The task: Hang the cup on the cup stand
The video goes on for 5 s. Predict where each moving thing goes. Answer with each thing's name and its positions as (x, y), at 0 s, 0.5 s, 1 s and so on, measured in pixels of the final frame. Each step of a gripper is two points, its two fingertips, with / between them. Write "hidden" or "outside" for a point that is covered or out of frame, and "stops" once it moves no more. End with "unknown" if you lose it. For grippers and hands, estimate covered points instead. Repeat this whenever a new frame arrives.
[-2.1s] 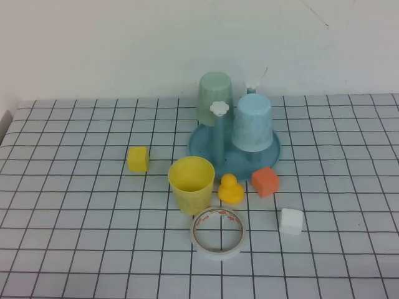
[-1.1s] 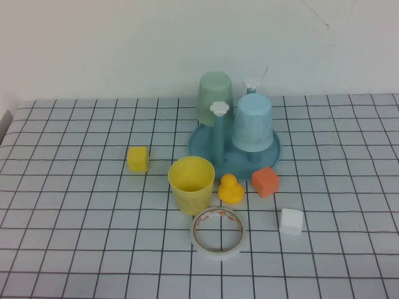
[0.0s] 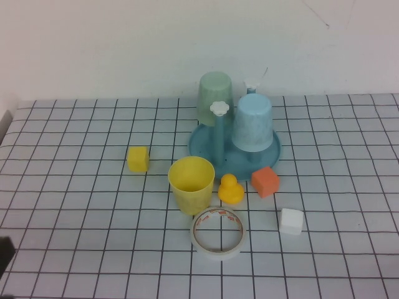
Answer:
yellow cup: (191, 185) (191, 185) (191, 185) (191, 185) (183, 179) (174, 173) (165, 168) (180, 129) (208, 102) (200, 37) (187, 40)
robot's left gripper: (3, 250)/(3, 250) (40, 145)/(40, 145) (127, 118)/(141, 128) (173, 146)/(198, 161) (166, 170)/(190, 183) (178, 182)/(179, 182) (158, 164)/(158, 164) (170, 128)/(170, 128) (195, 88)/(195, 88) (191, 8)/(191, 8) (179, 15)/(179, 16)
robot's right gripper: outside outside outside outside outside outside outside outside outside (324, 180)/(324, 181) (291, 70)/(291, 89)

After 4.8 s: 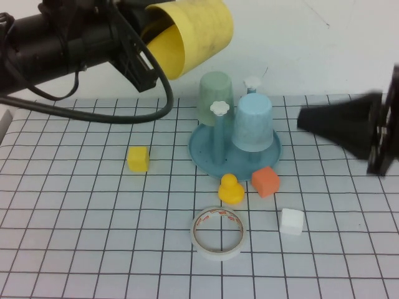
yellow cup: (189, 37) (183, 44) (180, 48) (177, 47) (178, 45) (177, 45) (200, 36) (227, 30) (261, 31) (265, 49) (259, 54)
robot's left gripper: (179, 9)/(179, 9) (176, 16)/(176, 16) (172, 17)/(172, 18) (172, 17)/(172, 17) (172, 15)/(173, 15) (172, 16)/(172, 17) outside/(181, 29) (124, 101)/(141, 120) (18, 254)/(18, 254) outside outside
robot's right gripper: (298, 120)/(298, 122) (250, 44)/(251, 94) (206, 21)/(212, 72) (183, 14)/(191, 67) (182, 6)/(191, 59) (182, 8)/(191, 57) (181, 6)/(195, 49) outside outside (247, 55)/(276, 38) (241, 60)/(270, 43)

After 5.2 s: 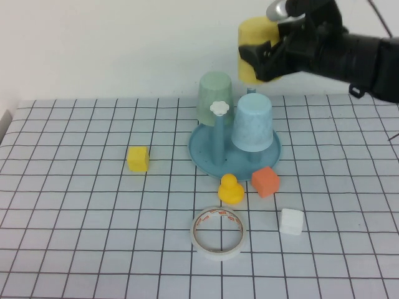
yellow cup: (259, 50) (269, 18) (280, 21) (271, 29) (259, 40) (254, 64) (255, 73) (249, 93) stops
robot's right gripper: (242, 51)/(271, 33) (252, 6)/outside (261, 12)/outside (283, 11)/(317, 10) (245, 41)/(272, 27) (242, 66)/(269, 49) (245, 70)/(272, 56) (246, 68)/(277, 54) outside outside outside

